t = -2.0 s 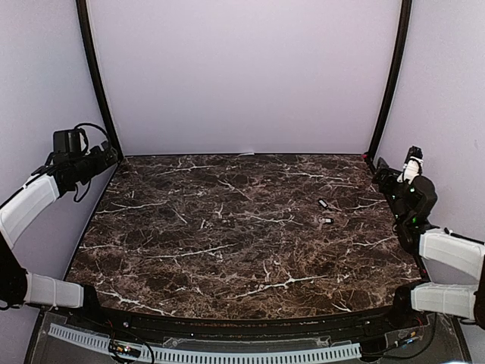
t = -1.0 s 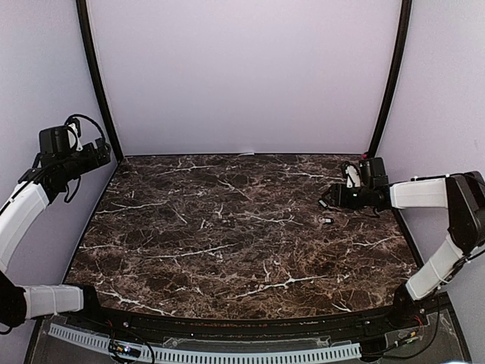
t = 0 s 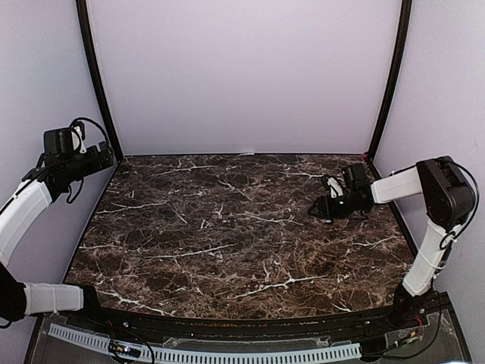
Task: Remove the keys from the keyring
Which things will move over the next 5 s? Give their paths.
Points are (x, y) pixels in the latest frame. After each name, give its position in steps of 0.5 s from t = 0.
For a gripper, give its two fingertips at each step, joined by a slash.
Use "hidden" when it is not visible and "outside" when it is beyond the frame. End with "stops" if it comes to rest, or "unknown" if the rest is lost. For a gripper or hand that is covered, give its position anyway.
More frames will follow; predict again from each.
keyring with black tag and key: (326, 221) (326, 226) (327, 230) (320, 223) (304, 208) (292, 202) (292, 207) (295, 205) (289, 206) (286, 205) (280, 200)
robot's left gripper: (88, 161)/(113, 151) (89, 161)/(113, 151) (89, 161)/(113, 151) (98, 160)/(119, 152) (204, 182)/(214, 188) (259, 191)/(263, 203) (285, 197)/(282, 212) (292, 212)/(290, 217) (287, 217)/(286, 220) (284, 217)/(284, 218) (279, 205)/(279, 205)
robot's right gripper: (310, 212)/(323, 213) (312, 220)/(322, 221) (320, 224)/(322, 224) (319, 215)/(319, 215) (297, 196)/(297, 196) (293, 186)/(293, 186) (291, 189)/(291, 189) (289, 190)/(289, 190) (287, 191)/(287, 191) (286, 191)/(286, 191) (286, 193)/(276, 185)

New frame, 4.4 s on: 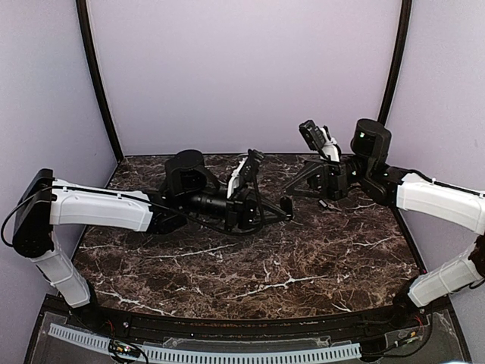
keyring with black tag and key: (286, 206) (281, 200) (275, 195) (271, 194) (268, 194) (266, 194) (267, 195) (266, 193) (264, 197) (281, 236) (292, 251)
robot's left gripper: (285, 217)/(285, 218) (280, 206)/(280, 206) (273, 201)/(273, 201) (268, 205)/(269, 206) (266, 203)/(266, 203) (265, 201)/(265, 201) (266, 202)/(266, 202) (266, 202)/(267, 202) (251, 203)/(260, 207) (239, 200)/(249, 211) (258, 220)/(264, 236)
robot's right gripper: (286, 191)/(286, 191) (287, 193)/(275, 185) (285, 194)/(279, 187) (279, 200)/(277, 197) (275, 207)/(275, 206) (272, 208)/(271, 207) (271, 205)/(269, 204) (269, 199)/(269, 199) (268, 201)/(268, 201) (285, 242)/(285, 242) (297, 252)/(298, 252)

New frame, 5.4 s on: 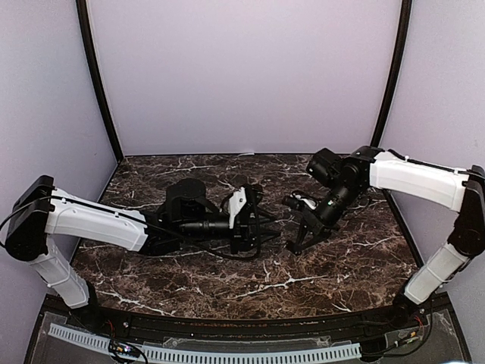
keyring with black tag and key: (293, 247) (288, 241) (284, 234) (282, 230) (282, 229) (282, 229) (282, 228) (283, 226) (281, 214) (279, 202) (277, 193)
robot's left gripper: (276, 219)/(279, 234) (278, 220)/(279, 230) (279, 232)/(279, 237) (278, 225)/(279, 235) (275, 216)/(277, 222) (276, 220)/(276, 225) (276, 224)/(277, 228) (277, 224)/(277, 224) (275, 220)/(275, 221) (272, 200)/(272, 200) (269, 189)/(269, 189)
robot's right gripper: (297, 249)/(297, 249) (287, 231)/(287, 231) (286, 233)/(286, 233) (286, 232)/(286, 232) (287, 231)/(287, 231) (287, 231)/(287, 231) (287, 229)/(287, 229) (287, 227)/(287, 227) (290, 217)/(294, 208) (289, 221)/(293, 212) (270, 209)/(276, 197)

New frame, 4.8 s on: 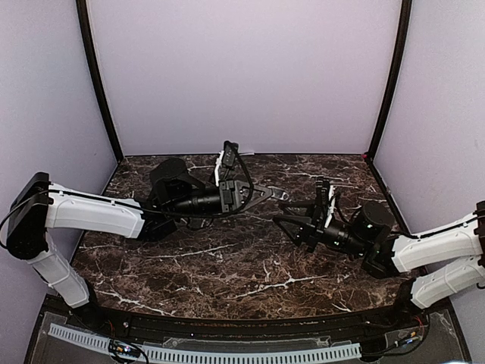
keyring with black tag and key: (278, 193) (275, 191) (273, 189) (270, 189) (264, 210) (260, 224) (260, 218) (262, 218) stops
robot's left gripper: (270, 193)/(271, 193) (269, 188)/(269, 188) (265, 188)/(266, 187) (253, 193)/(255, 193) (244, 191)/(248, 197) (250, 204)/(249, 214) (264, 217)/(261, 228) (265, 219)/(260, 228) (264, 218)/(260, 226) (263, 217)/(263, 218) (259, 205)/(259, 205)
robot's right gripper: (275, 217)/(281, 205) (266, 202)/(269, 195) (264, 197)/(264, 197) (275, 188)/(275, 188) (268, 212)/(268, 212) (265, 217)/(265, 216) (263, 214)/(263, 214) (267, 210)/(267, 210) (268, 212)/(268, 212) (270, 211)/(270, 210) (273, 211)/(273, 211)

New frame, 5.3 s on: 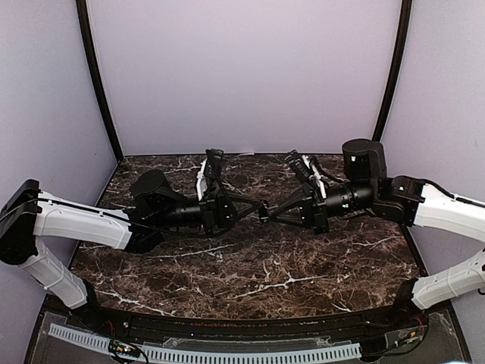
robot's left gripper: (258, 202)/(258, 202) (259, 204)/(259, 205) (258, 209)/(258, 216) (261, 202)/(263, 211) (265, 204)/(269, 216) (268, 208)/(272, 221) (261, 199)/(266, 224) (258, 199)/(261, 210) (261, 198)/(263, 206) (264, 205)/(264, 206) (262, 209)/(262, 209)
robot's right gripper: (270, 217)/(270, 217) (272, 211)/(272, 210) (271, 206)/(271, 206) (271, 206)/(271, 206) (271, 206)/(271, 206) (271, 210)/(271, 209) (275, 207)/(275, 207) (270, 201)/(270, 201) (268, 202)/(268, 202) (268, 202)/(268, 202) (269, 206)/(269, 206)

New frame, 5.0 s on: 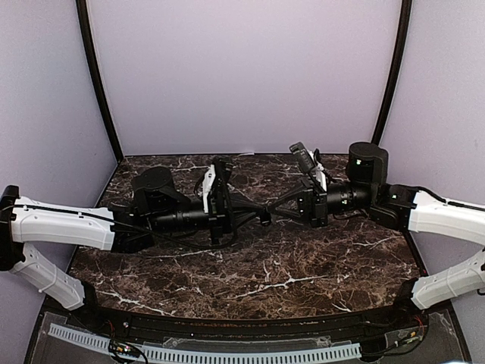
keyring with black tag and key: (265, 216) (264, 219) (262, 222) (260, 225) (259, 225) (255, 226) (252, 227) (253, 228) (255, 229) (256, 230) (253, 227)
robot's left gripper: (262, 210)/(262, 210) (256, 219)/(256, 220) (258, 213)/(258, 214) (258, 217)/(258, 217) (255, 218)/(255, 218) (251, 218)/(251, 218) (248, 220)/(249, 221) (247, 222)/(247, 223) (247, 219)/(248, 221) (238, 215)/(245, 227) (247, 222)/(252, 236)
robot's right gripper: (269, 207)/(269, 207) (266, 217)/(266, 217) (269, 223)/(269, 223) (267, 224)/(267, 224) (267, 224)/(267, 224) (262, 227)/(262, 227) (257, 222)/(257, 222) (257, 224)/(257, 223) (258, 229)/(258, 229) (258, 226)/(258, 226) (257, 223)/(257, 223)

